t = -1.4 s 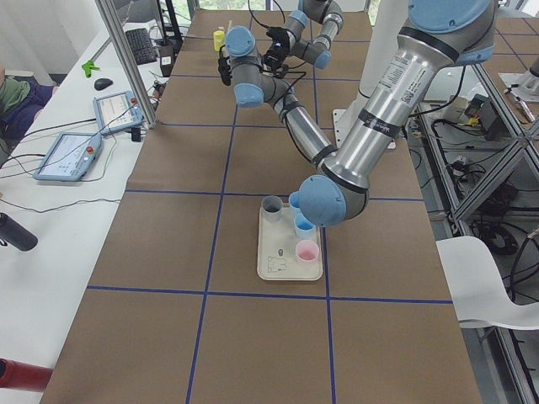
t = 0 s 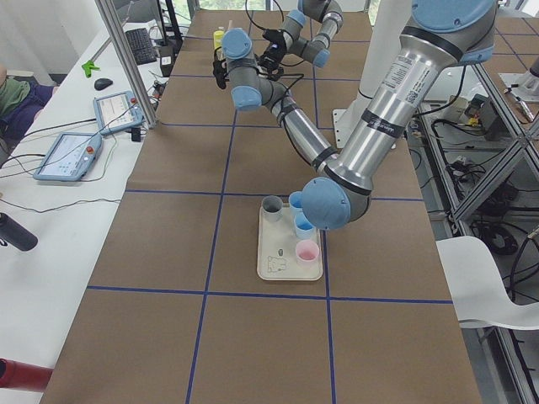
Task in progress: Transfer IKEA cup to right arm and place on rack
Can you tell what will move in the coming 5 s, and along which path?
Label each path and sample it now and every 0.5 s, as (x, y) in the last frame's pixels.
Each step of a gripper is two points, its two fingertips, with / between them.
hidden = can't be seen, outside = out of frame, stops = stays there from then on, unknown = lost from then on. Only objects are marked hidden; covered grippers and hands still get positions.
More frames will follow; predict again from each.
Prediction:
white cup: hidden hidden hidden (227, 22) hidden hidden (211, 11) (213, 15) (217, 20) stops
robot's left gripper: (256, 96)/(252, 73) (242, 124)/(238, 100) (232, 175)/(233, 151) (222, 218)/(230, 194) (222, 230)/(231, 205) (222, 231)/(231, 205) (223, 231)/(231, 205) (224, 231)/(232, 206) stops
robot's right gripper: (262, 88)/(249, 81) (252, 77)/(241, 68) (245, 57)/(235, 48) (237, 32)/(226, 23) (230, 8)/(218, 1) (222, 0)/outside (215, 6)/(204, 5) (220, 12)/(209, 12) (224, 15)/(213, 16) stops

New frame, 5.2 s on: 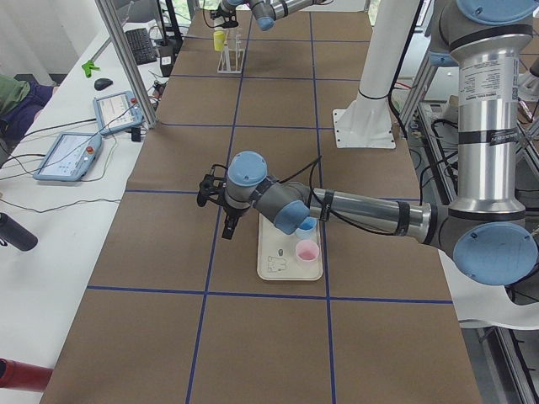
robot's left gripper: (227, 233)/(235, 208) (227, 233)/(235, 208) (227, 233)/(235, 208) (227, 233)/(235, 208) (227, 233)/(235, 208) (227, 233)/(235, 207) (226, 230)/(235, 204) (227, 218)/(237, 193) (242, 212)/(251, 188) (253, 217)/(259, 196) (267, 216)/(271, 196)
robot's right gripper: (225, 18)/(215, 20) (225, 18)/(215, 20) (225, 20)/(215, 21) (225, 21)/(215, 23) (226, 22)/(214, 23) (226, 21)/(212, 24) (223, 19)/(208, 20) (230, 22)/(214, 17) (243, 24)/(228, 15) (254, 39)/(241, 32) (256, 42)/(243, 35)

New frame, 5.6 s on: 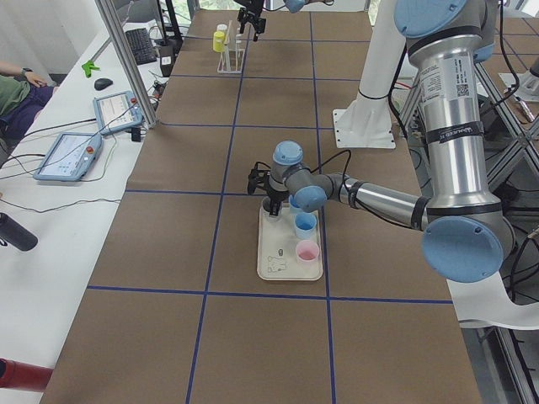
grey cup: (272, 209) (269, 203) (266, 198) (262, 192) hidden hidden hidden hidden hidden hidden hidden
robot's left gripper: (271, 217)/(273, 207) (272, 216)/(273, 212) (273, 213)/(273, 213) (265, 202)/(265, 201) (252, 165)/(252, 164) (248, 119)/(248, 119) (251, 93)/(251, 93) (259, 87)/(259, 86) (265, 86)/(265, 85) (270, 84)/(270, 83) (273, 83)/(273, 83)
robot's right gripper: (255, 43)/(243, 35) (255, 43)/(242, 36) (255, 44)/(242, 36) (255, 46)/(243, 38) (256, 58)/(242, 50) (260, 72)/(245, 64) (268, 82)/(251, 74) (275, 88)/(258, 81) (280, 90)/(263, 83) stops

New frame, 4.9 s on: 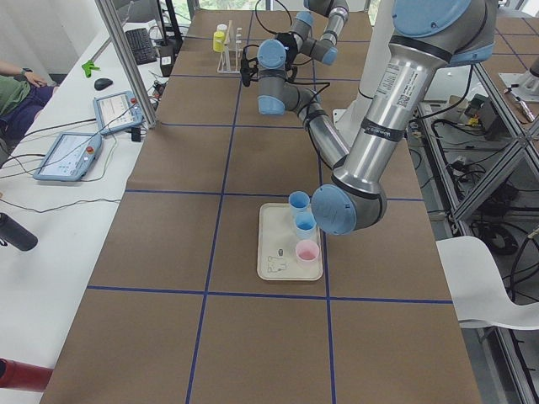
robot's left gripper: (273, 83)/(273, 83) (273, 84)/(273, 83) (272, 85)/(271, 85) (271, 84)/(271, 84) (271, 83)/(271, 82) (270, 83)/(270, 82) (270, 83)/(270, 82) (270, 82)/(270, 80) (266, 91)/(266, 71) (254, 105)/(253, 82) (238, 143)/(241, 120)
robot's right gripper: (281, 89)/(262, 82) (280, 89)/(262, 81) (279, 88)/(261, 79) (276, 86)/(258, 76) (276, 86)/(259, 77) (276, 87)/(260, 79) (274, 87)/(261, 80) (274, 87)/(261, 80) (273, 87)/(260, 80) (266, 83)/(254, 75) (251, 73)/(241, 64)

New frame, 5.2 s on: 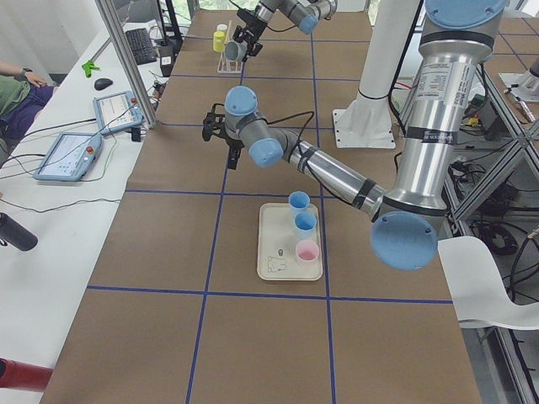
grey cup: (235, 50) (229, 37) (222, 24) (217, 22) (213, 23) (210, 24) (212, 29) (213, 34) (215, 38) (216, 42) (218, 45)
robot's left gripper: (234, 162)/(239, 140) (232, 198)/(242, 176) (236, 206)/(246, 182) stops
robot's right gripper: (244, 65)/(235, 56) (235, 43)/(225, 35) (230, 28)/(219, 20) (223, 17)/(211, 11) (217, 13)/(205, 10) (215, 20)/(203, 18) (216, 24)/(204, 22) (219, 28)/(207, 27) (221, 31)/(210, 30) stops

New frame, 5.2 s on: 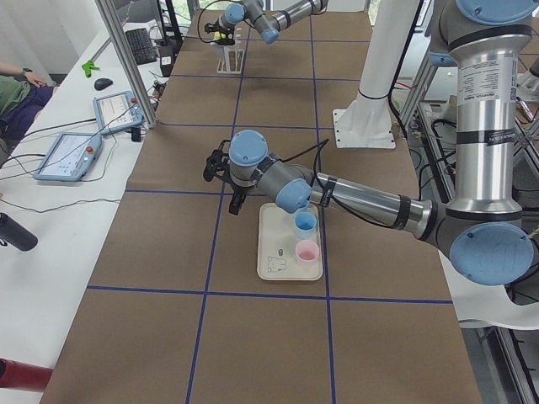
robot's left gripper: (237, 208)/(247, 184) (237, 208)/(247, 183) (235, 209)/(245, 184) (231, 220)/(240, 196) (246, 231)/(252, 207) (278, 251)/(284, 227) (293, 261)/(298, 238) (299, 277)/(305, 253) (300, 278)/(307, 255) (302, 267)/(304, 262) (301, 258)/(301, 257)
robot's right gripper: (224, 34)/(210, 33) (222, 31)/(206, 30) (221, 22)/(204, 18) (233, 24)/(217, 15) (243, 32)/(230, 24) (249, 41)/(237, 35) stops

